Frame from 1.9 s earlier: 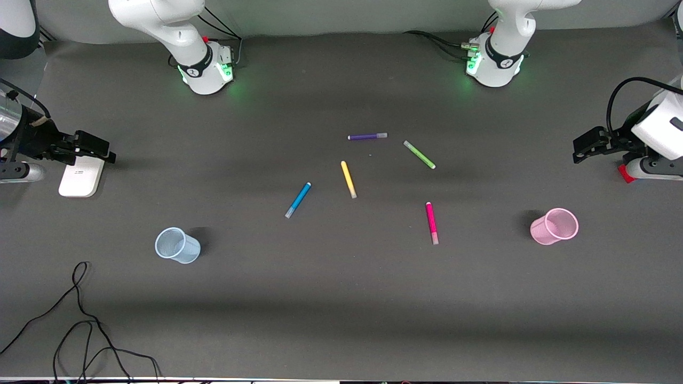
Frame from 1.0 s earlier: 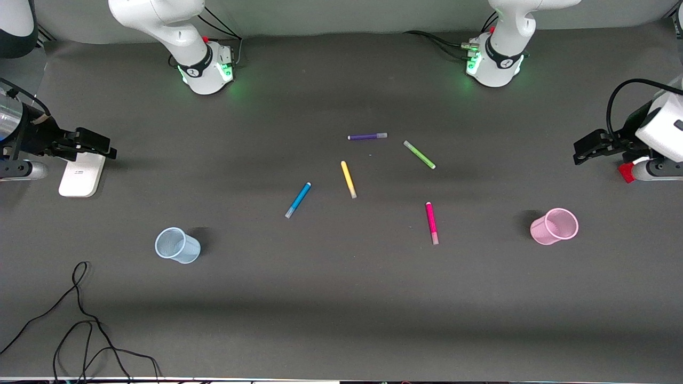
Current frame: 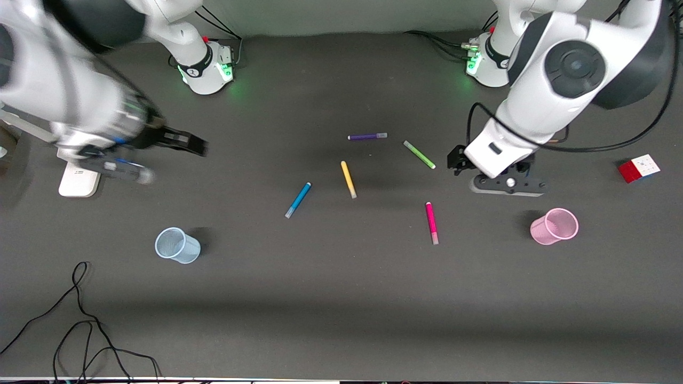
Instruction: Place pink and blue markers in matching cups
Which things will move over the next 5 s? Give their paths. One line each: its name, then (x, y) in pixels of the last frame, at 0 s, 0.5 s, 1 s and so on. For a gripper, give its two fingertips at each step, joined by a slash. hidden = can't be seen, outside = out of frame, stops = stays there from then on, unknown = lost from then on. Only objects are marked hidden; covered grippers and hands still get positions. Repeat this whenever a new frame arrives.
blue marker: (298, 199) (298, 199) (298, 199) (298, 199) (295, 199) (291, 198) (277, 199) (210, 209) (159, 230) (146, 240) (147, 246)
pink marker: (432, 223) (432, 223) (432, 223) (432, 223) (433, 224) (434, 224) (441, 225) (480, 222) (536, 209) (588, 197) (588, 193)
robot's left gripper: (456, 172)/(497, 175) (444, 194)/(480, 196) (428, 210)/(458, 212) (423, 211)/(451, 213) (423, 212)/(447, 212) (426, 215)/(437, 215) (429, 221)/(434, 220) (458, 222)/(463, 221) (529, 202)/(535, 202) (584, 189)/(591, 189) (587, 185)/(593, 185)
robot's right gripper: (172, 144)/(208, 153) (234, 169)/(265, 182) (257, 185)/(282, 201) (274, 193)/(295, 209) (286, 199)/(298, 209) (290, 203)/(294, 206) (276, 200)/(280, 204) (205, 211)/(209, 215) (142, 236)/(146, 241) (129, 241)/(131, 248) (133, 245)/(133, 251)

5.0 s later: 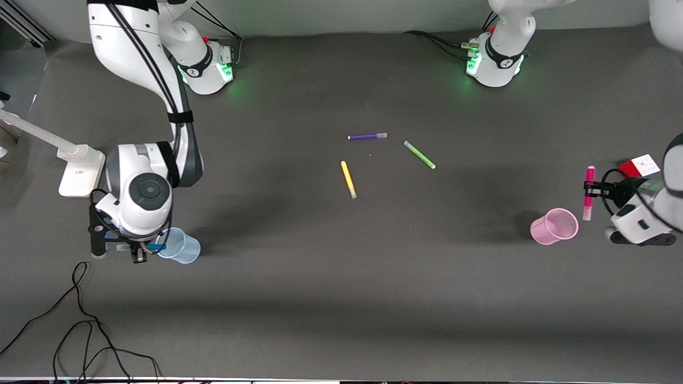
blue marker: (147, 246) (158, 247) (169, 249) stops
pink marker: (588, 193) (578, 200) (568, 208) (556, 223) stops
robot's left gripper: (586, 185)/(593, 185) (575, 189)/(581, 190) (567, 201)/(573, 202) (560, 212)/(569, 213) (565, 218)/(601, 221) (595, 194)/(638, 197) (581, 163)/(625, 168) (572, 157)/(617, 161) stops
robot's right gripper: (133, 245)/(134, 251) (148, 239)/(149, 245) (143, 227)/(147, 251) (89, 185)/(106, 215) (67, 153)/(101, 165) (58, 147)/(94, 153) (56, 146)/(91, 151) (69, 142)/(106, 142) (85, 163)/(122, 159) (77, 161)/(114, 157) (72, 160)/(109, 157)

